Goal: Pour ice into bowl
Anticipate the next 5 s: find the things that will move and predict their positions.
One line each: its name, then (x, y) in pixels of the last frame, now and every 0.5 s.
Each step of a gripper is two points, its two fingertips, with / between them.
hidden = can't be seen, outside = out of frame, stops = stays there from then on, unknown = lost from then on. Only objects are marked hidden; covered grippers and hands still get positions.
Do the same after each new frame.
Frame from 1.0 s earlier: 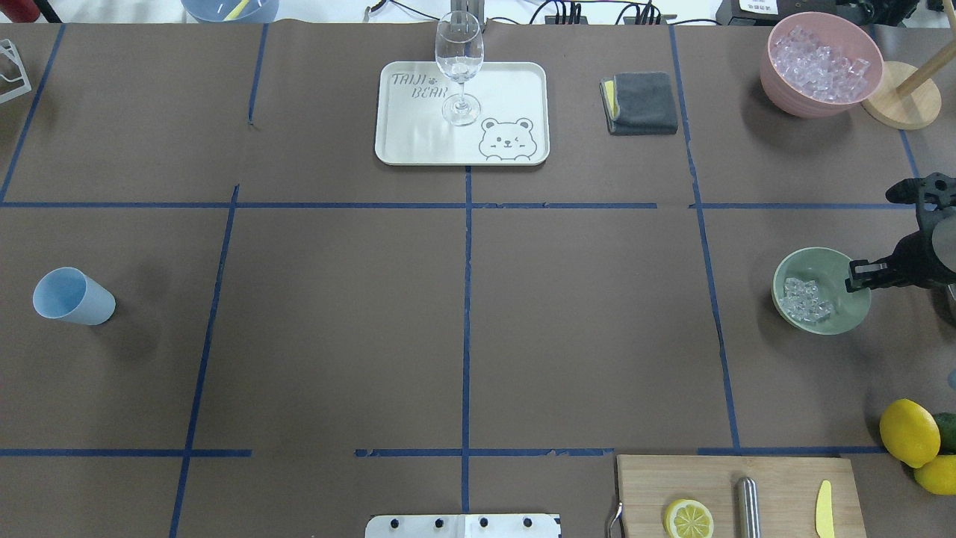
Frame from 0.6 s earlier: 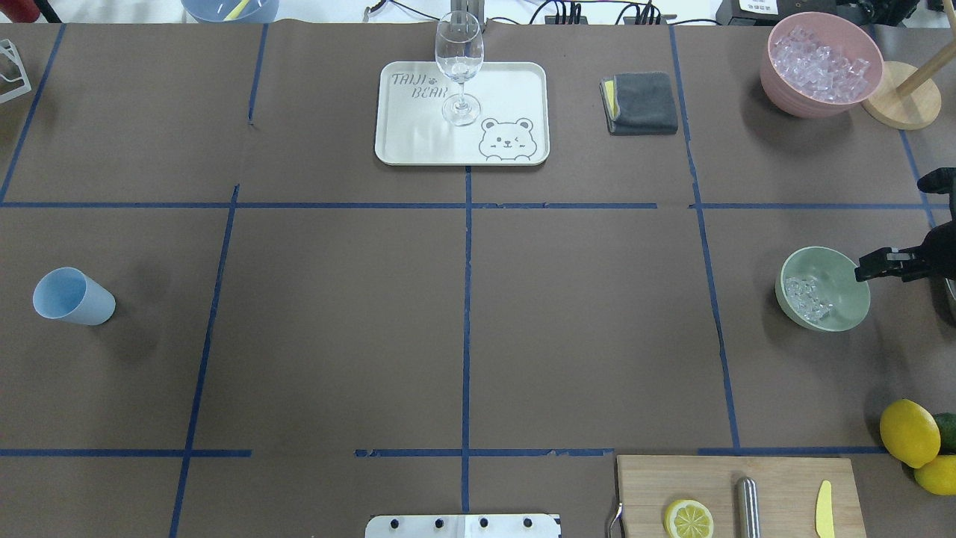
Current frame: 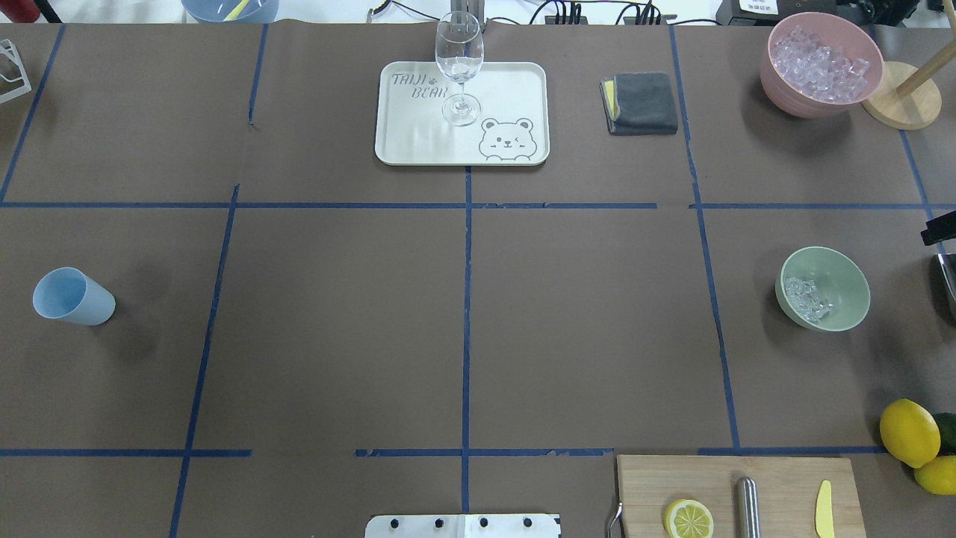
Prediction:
robot's right gripper: (930, 239)/outside outside outside outside outside outside outside stops

